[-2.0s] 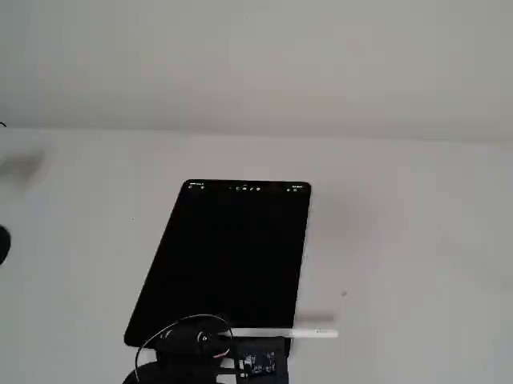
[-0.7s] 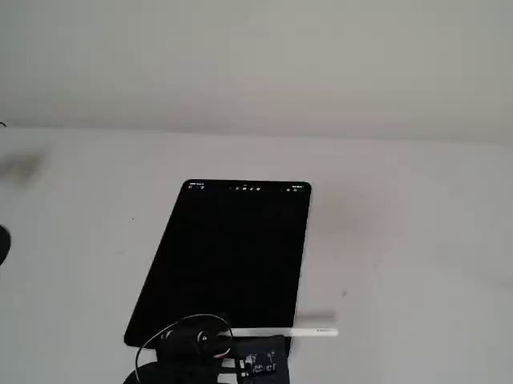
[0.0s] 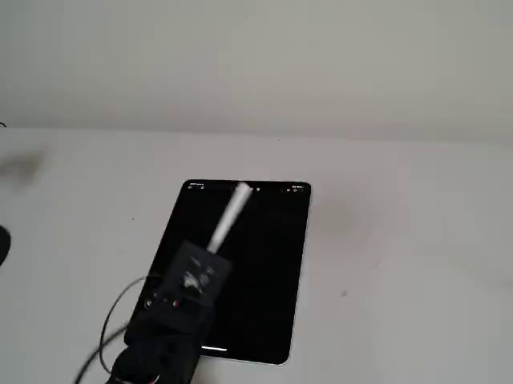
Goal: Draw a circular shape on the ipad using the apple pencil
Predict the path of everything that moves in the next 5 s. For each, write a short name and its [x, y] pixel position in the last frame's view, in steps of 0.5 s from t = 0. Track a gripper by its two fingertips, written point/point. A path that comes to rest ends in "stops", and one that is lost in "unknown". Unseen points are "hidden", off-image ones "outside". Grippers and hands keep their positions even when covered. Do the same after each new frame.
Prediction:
white Apple Pencil: [214, 243] [228, 200] [235, 194] [234, 193] [222, 195] [213, 202] [222, 197] [231, 192] [227, 193] [241, 185] [246, 206]
black robot gripper: [195, 254]/[208, 262] [219, 219]/[232, 222] [227, 215]/[240, 217] [226, 214]/[240, 216] [215, 216]/[229, 217] [207, 223]/[221, 223] [217, 219]/[230, 219] [226, 215]/[240, 214] [221, 215]/[234, 215] [220, 192]/[230, 202] [217, 197]/[220, 213]

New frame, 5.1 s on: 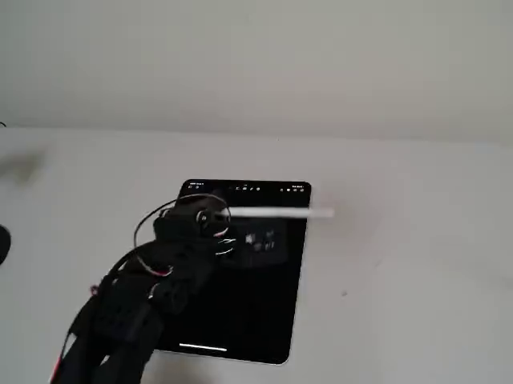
white Apple Pencil: [247, 212] [228, 284] [233, 336] [232, 345] stops
black robot gripper: [216, 200]/[217, 217] [194, 272]/[194, 289] [203, 324]/[203, 341] [206, 333]/[206, 350] stops

